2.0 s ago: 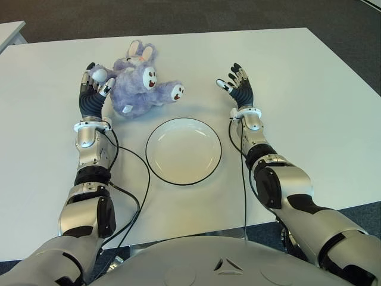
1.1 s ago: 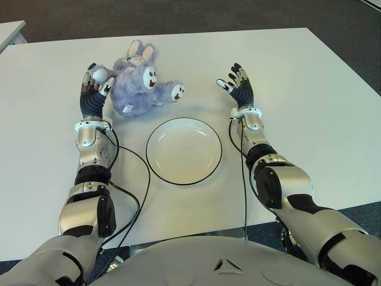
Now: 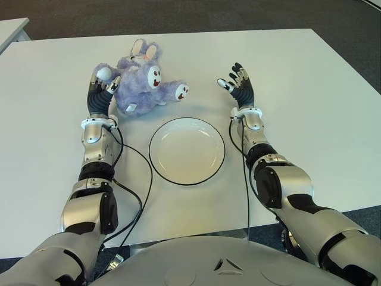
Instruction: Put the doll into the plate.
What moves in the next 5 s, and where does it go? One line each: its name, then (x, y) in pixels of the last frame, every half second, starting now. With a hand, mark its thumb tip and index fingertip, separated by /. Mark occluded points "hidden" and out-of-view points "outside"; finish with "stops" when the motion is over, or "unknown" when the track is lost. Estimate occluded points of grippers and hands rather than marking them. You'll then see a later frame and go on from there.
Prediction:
purple plush rabbit: (141, 82) (141, 82) (142, 82) (143, 81) (144, 80) (146, 80) stops
left robot hand: (119, 77)/(101, 66) (122, 76)/(104, 65) (123, 75)/(107, 63) (125, 73)/(109, 62) (127, 71)/(111, 60) (129, 69)/(113, 58) (128, 67)/(113, 57) (126, 67)/(119, 59) (125, 69)/(125, 65) stops

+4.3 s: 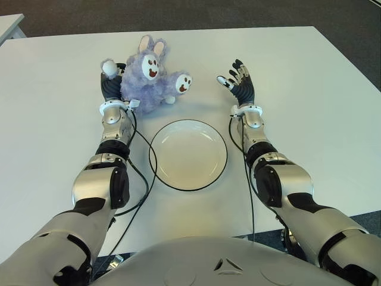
purple plush rabbit: (146, 79) (148, 79) (147, 79) (146, 79) (148, 78) (148, 77) (148, 73) (150, 74) (150, 73) (151, 73) (153, 74)
left robot hand: (124, 69)/(125, 66) (126, 67)/(126, 63) (125, 67)/(125, 64) (124, 66)/(123, 63) (123, 64)/(123, 61) (123, 62)/(123, 58) (122, 57)/(123, 51) (125, 57)/(127, 51) (126, 54)/(128, 48) (129, 52)/(131, 46) (130, 51)/(134, 44)

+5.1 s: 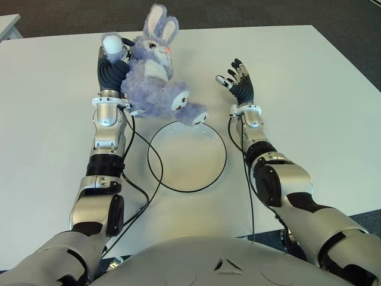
purple plush rabbit: (154, 74) (155, 75) (157, 76) (161, 80) (165, 86) (171, 95) (176, 101) (180, 107) (185, 114) (186, 116) (187, 117)
left robot hand: (130, 51)/(134, 44) (132, 51)/(136, 43) (134, 51)/(138, 43) (137, 54)/(142, 45) (142, 59)/(147, 51) (149, 67)/(155, 58) (156, 73)/(161, 65) (162, 78)/(168, 70) (168, 83)/(174, 76) (170, 86)/(176, 78) (171, 87)/(177, 80)

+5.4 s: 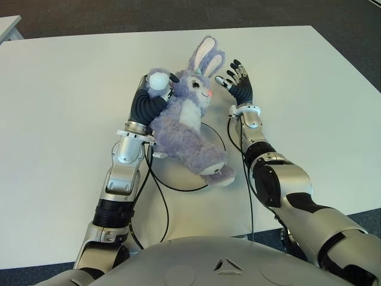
left robot hand: (172, 89)/(178, 81) (174, 89)/(180, 81) (175, 89)/(182, 81) (174, 88)/(180, 80) (175, 88)/(181, 80) (175, 88)/(182, 81) (175, 89)/(182, 81) (177, 91)/(183, 76) (182, 94)/(178, 60) (183, 94)/(173, 52) (181, 94)/(172, 51)

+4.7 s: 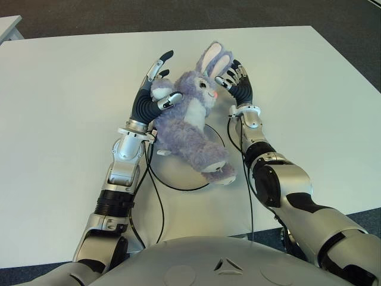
left robot hand: (182, 95)/(173, 52) (180, 94)/(172, 51) (177, 92)/(167, 48) (176, 90)/(165, 44) (173, 87)/(160, 39) (168, 84)/(155, 35) (150, 71)/(139, 24) (133, 59)/(124, 14) (120, 49)/(111, 6) (124, 51)/(104, 1) (125, 49)/(102, 4)

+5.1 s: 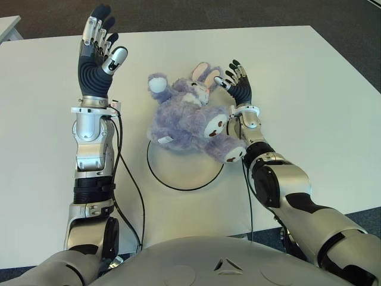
left robot hand: (125, 48)/(102, 5) (123, 44)/(103, 7) (122, 42)/(103, 12) (118, 42)/(101, 17) (112, 45)/(97, 25) (110, 53)/(96, 37) (115, 61)/(101, 47) (122, 66)/(109, 55) (126, 69)/(114, 58) (131, 72)/(118, 61) (133, 74)/(121, 65)

